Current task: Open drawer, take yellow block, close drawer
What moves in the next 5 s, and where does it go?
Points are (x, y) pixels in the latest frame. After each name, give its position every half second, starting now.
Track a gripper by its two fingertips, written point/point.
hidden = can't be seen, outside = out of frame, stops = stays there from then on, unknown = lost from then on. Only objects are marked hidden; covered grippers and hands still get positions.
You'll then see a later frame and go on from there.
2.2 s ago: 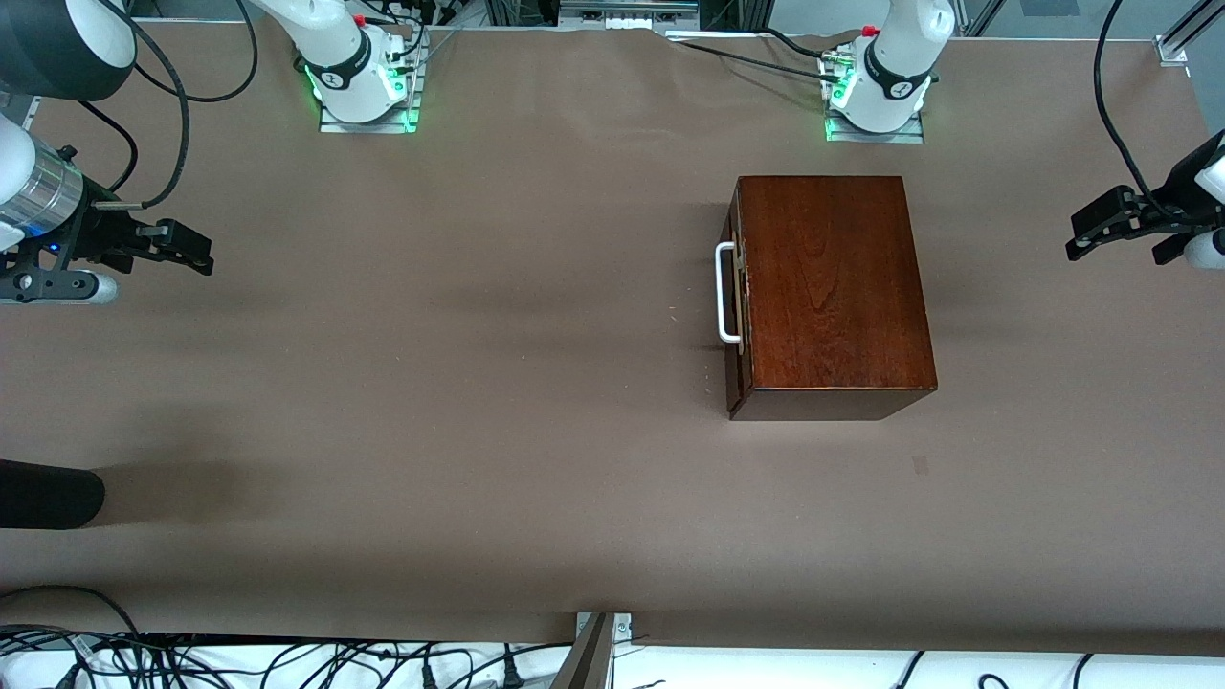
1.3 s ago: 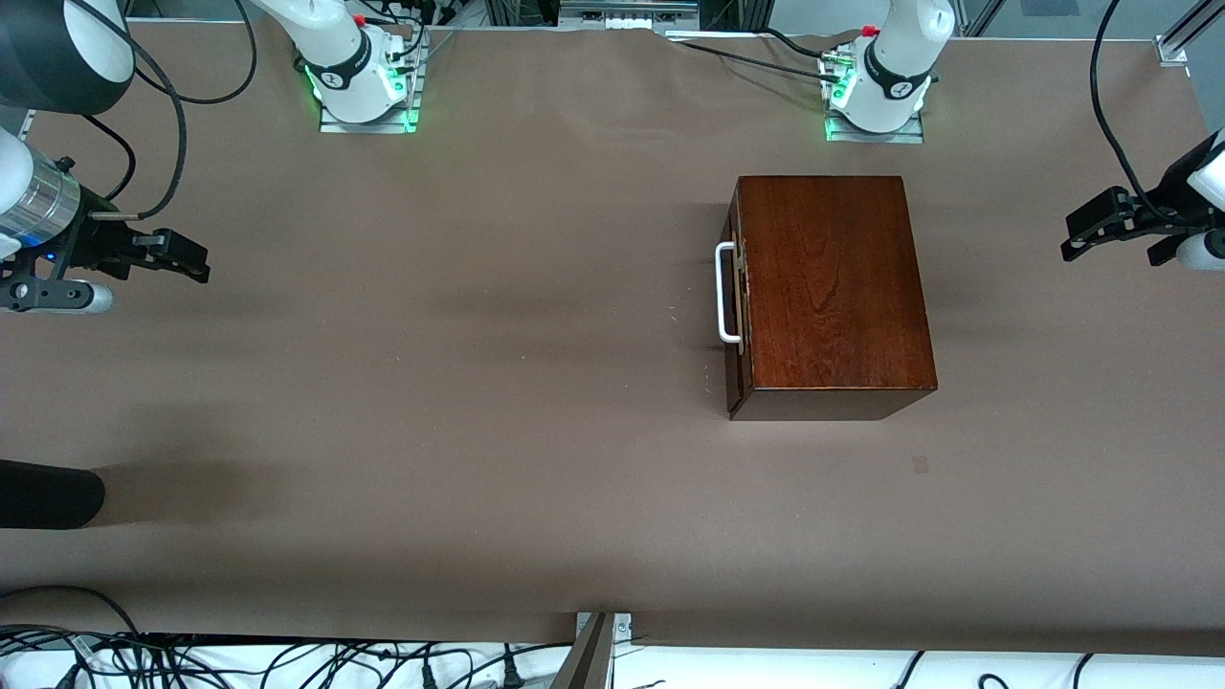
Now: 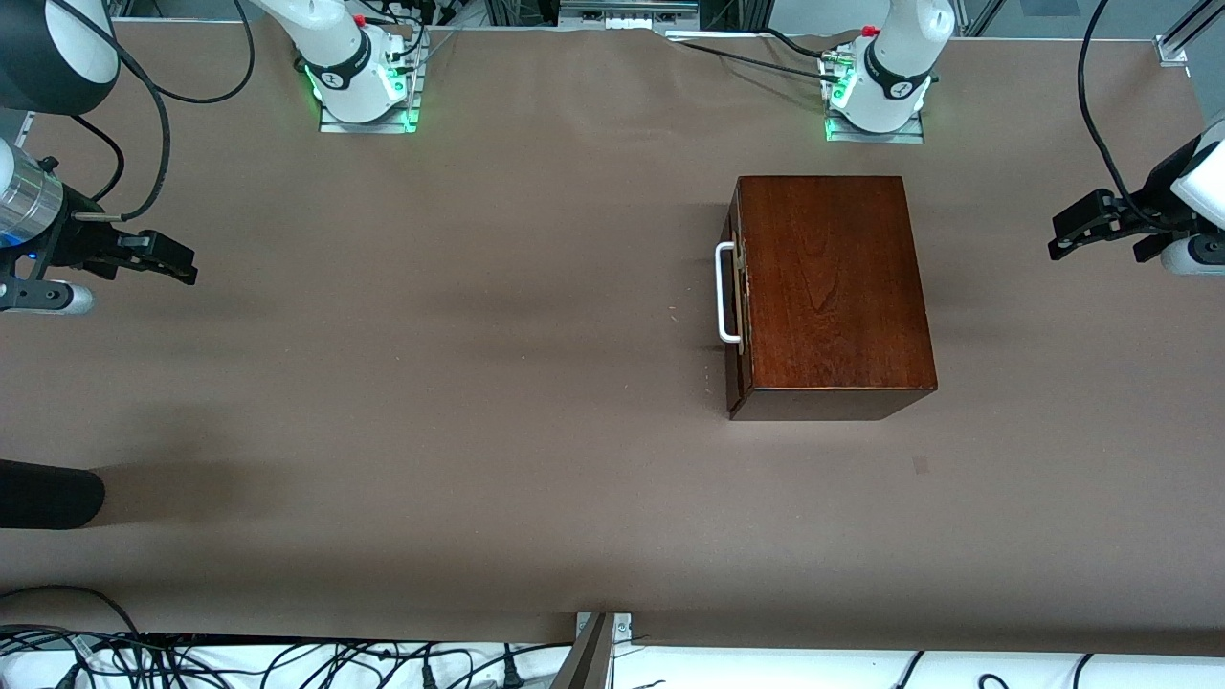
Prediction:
wooden drawer with white handle: (815, 295) (815, 295) (815, 295) (815, 295) (815, 295) (815, 295) (815, 295) (815, 295) (806, 295) (795, 295) (783, 295)
robot's left gripper: (1055, 251)/(1134, 253) (1055, 250)/(1134, 252) (1040, 249)/(1120, 253) (902, 248)/(977, 254) (769, 250)/(838, 254) (689, 248)/(753, 250) (646, 263)/(701, 262) (667, 288)/(721, 285) (675, 295)/(727, 293) (671, 296)/(723, 294) (640, 287)/(690, 284)

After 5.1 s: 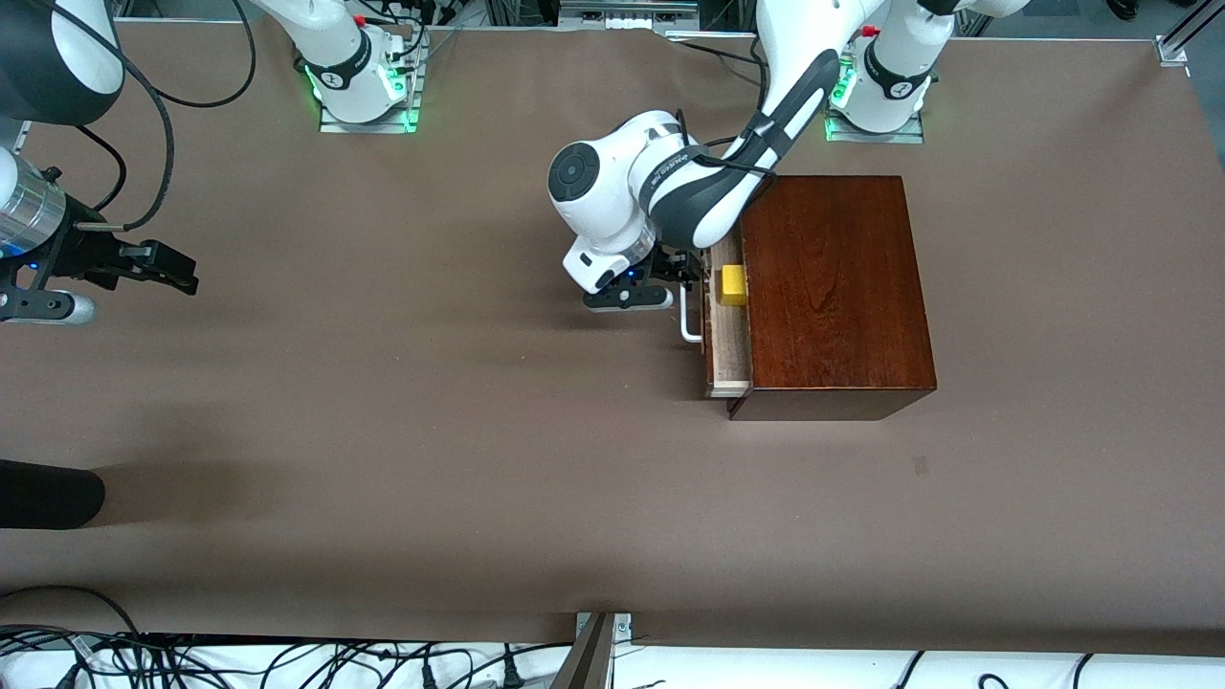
wooden drawer with white handle: (781, 295) (757, 295) (747, 295) (737, 295) (728, 295) (718, 295) stops
yellow block: (735, 285) (715, 285) (705, 285) (694, 285) (683, 285) (672, 285) stops
robot's left gripper: (636, 287)/(687, 284) (614, 287)/(663, 284) (605, 289)/(655, 285) (587, 288)/(638, 284) (577, 285)/(628, 282) (572, 267)/(625, 263) (583, 233)/(643, 226) (688, 230)/(759, 220) (847, 196)/(926, 193) (948, 180)/(1028, 180) (981, 190)/(1059, 194)
robot's right gripper: (118, 283)/(191, 288) (119, 283)/(192, 288) (119, 283)/(192, 288) (122, 284)/(195, 288) (123, 284)/(196, 288) (125, 284)/(199, 288) (160, 286)/(232, 285) (253, 279)/(324, 266) (381, 252)/(445, 224) (506, 238)/(562, 200) (583, 234)/(630, 189)

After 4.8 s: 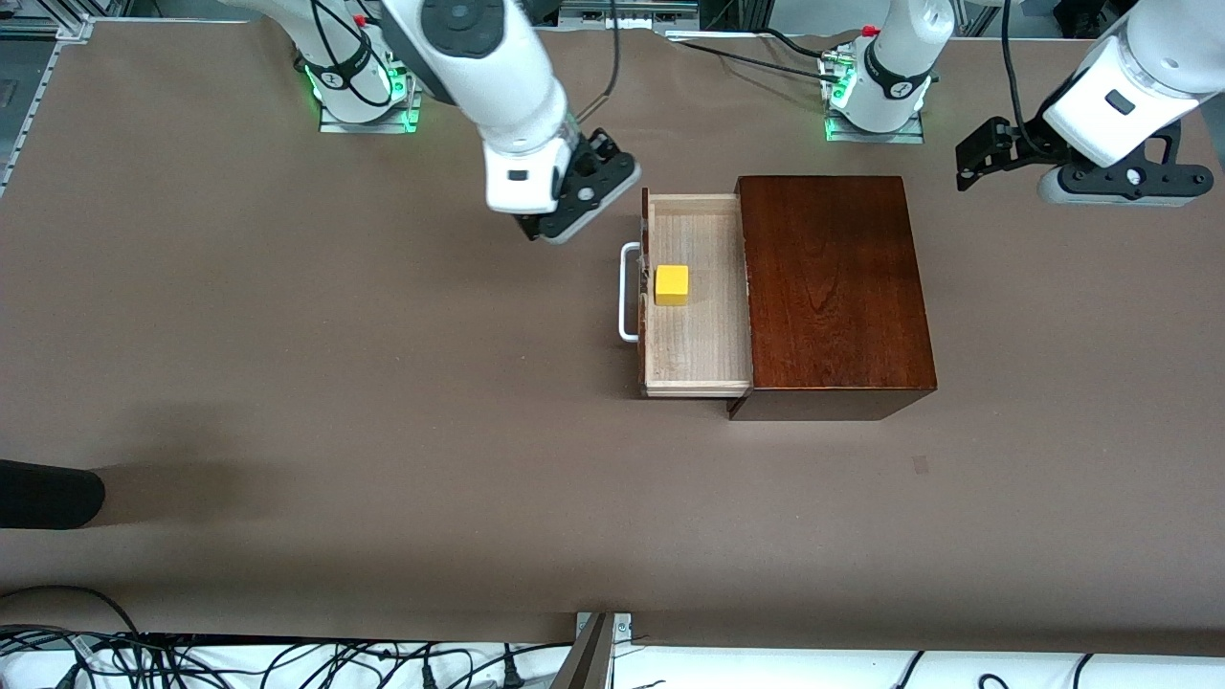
yellow block: (672, 285) (672, 285) (672, 285) (672, 285) (672, 285) (672, 285) (672, 285) (673, 282) (678, 272) (665, 264) (612, 272)
robot's left gripper: (962, 181)/(1040, 184) (1000, 196)/(1077, 201) (1005, 202)/(1082, 206) (1016, 210)/(1096, 212) (1017, 217)/(1097, 219) stops
robot's right gripper: (557, 234)/(608, 192) (616, 242)/(655, 193) (656, 262)/(683, 213) (658, 281)/(674, 231) (665, 299)/(675, 250) (667, 307)/(675, 259) (668, 307)/(675, 260) (669, 304)/(674, 277) (673, 295)/(676, 266) (659, 279)/(665, 249) (611, 286)/(625, 256)

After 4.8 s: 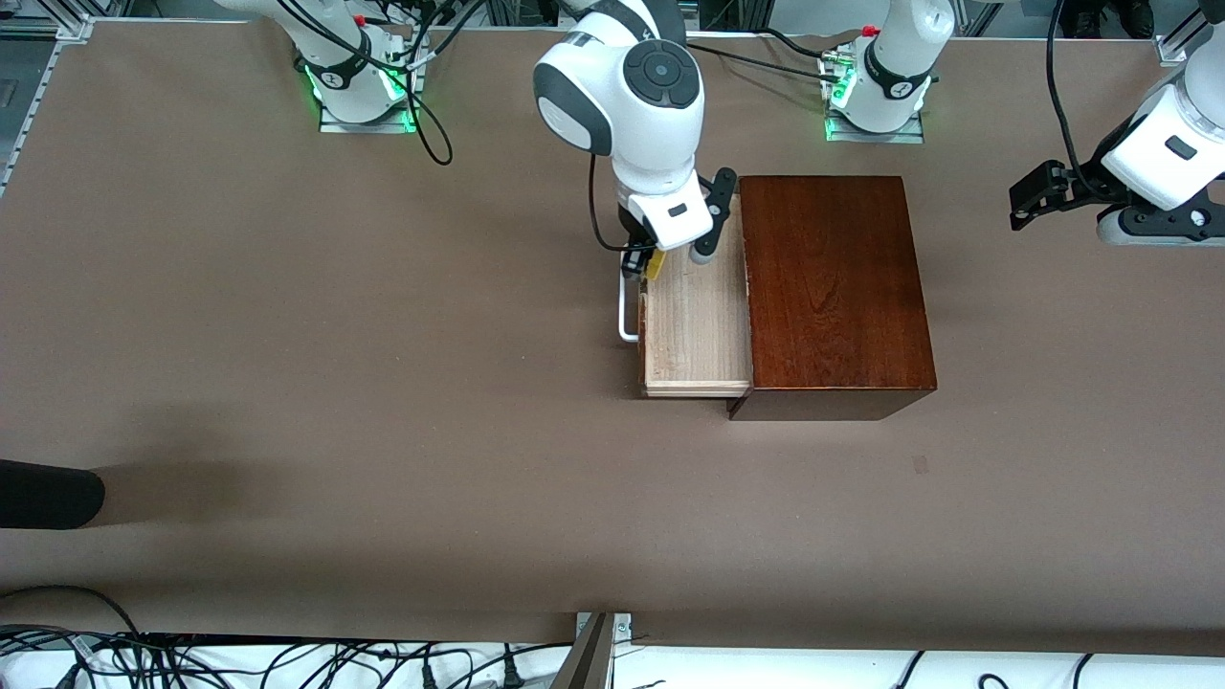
yellow block: (647, 260) (560, 288) (463, 303) (388, 315) (333, 300) (308, 302) (299, 304) (296, 305) (300, 307) (307, 310) (309, 312)
robot's right gripper: (637, 276)/(648, 246) (551, 299)/(571, 271) (450, 315)/(477, 292) (366, 324)/(397, 306) (319, 306)/(351, 295) (286, 306)/(317, 301) (284, 308)/(315, 306) (282, 310)/(311, 307) (286, 308)/(314, 306) (301, 314)/(328, 311) (296, 318)/(332, 314)

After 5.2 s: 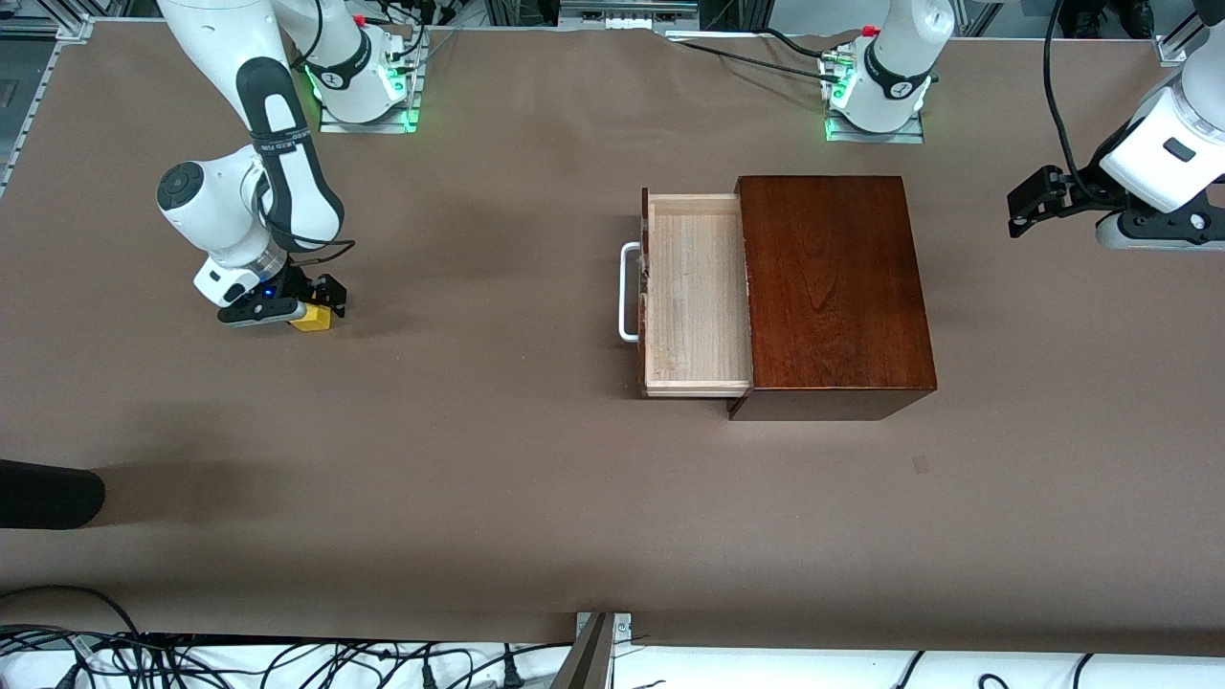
robot's left gripper: (1015, 228)/(1096, 230) (1015, 229)/(1096, 231) (1011, 231)/(1093, 233) (936, 213)/(1020, 218) (796, 202)/(872, 194) (676, 208)/(738, 182) (616, 237)/(663, 198) (569, 274)/(603, 230) (580, 279)/(591, 264) (601, 290)/(601, 290) (607, 298)/(607, 297)
robot's right gripper: (293, 319)/(340, 313) (285, 318)/(331, 306) (254, 333)/(302, 315) (214, 349)/(270, 328) (215, 344)/(274, 324) (211, 341)/(275, 322) (179, 311)/(246, 307) (109, 271)/(182, 272) (100, 265)/(175, 266) stops

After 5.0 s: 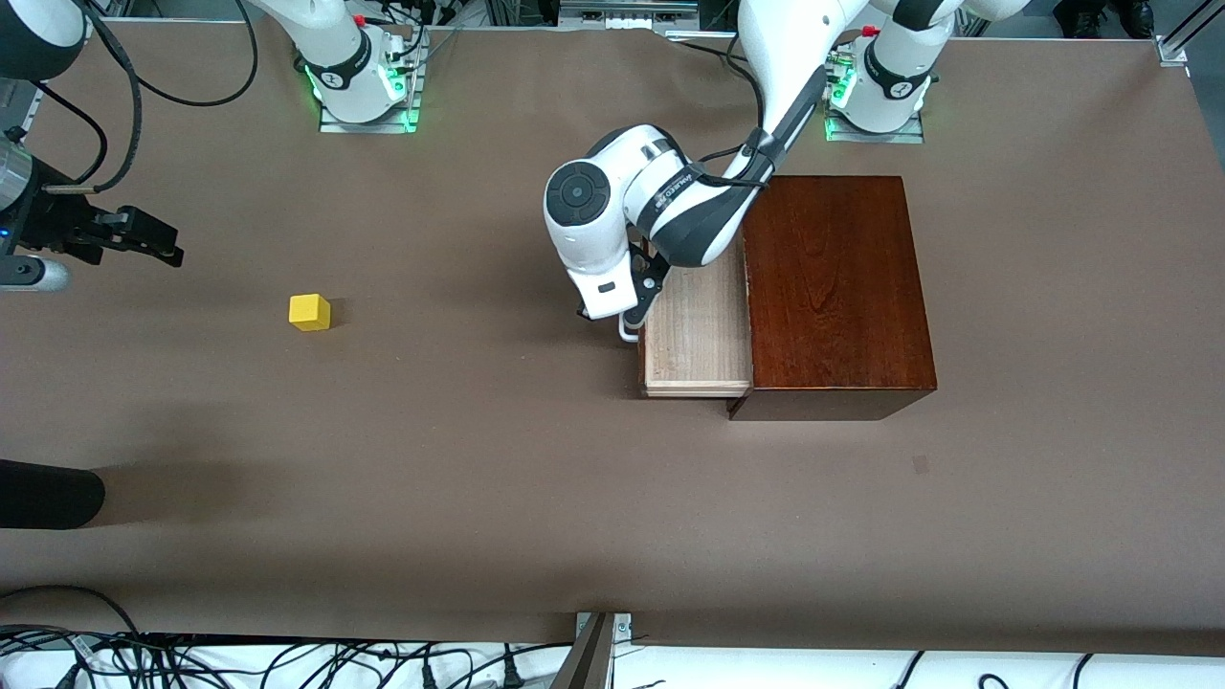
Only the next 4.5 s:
wooden drawer with white handle: (718, 295) (725, 295) (736, 297) (774, 297) (804, 296) (815, 295) stops
robot's left gripper: (607, 298)/(608, 298) (615, 303)/(615, 302) (627, 304)/(627, 304) (662, 302)/(663, 301) (699, 303)/(699, 302) (706, 304)/(706, 304) (674, 293)/(695, 271) (727, 281)/(781, 245) (887, 242)/(953, 224) (987, 218)/(1061, 212)

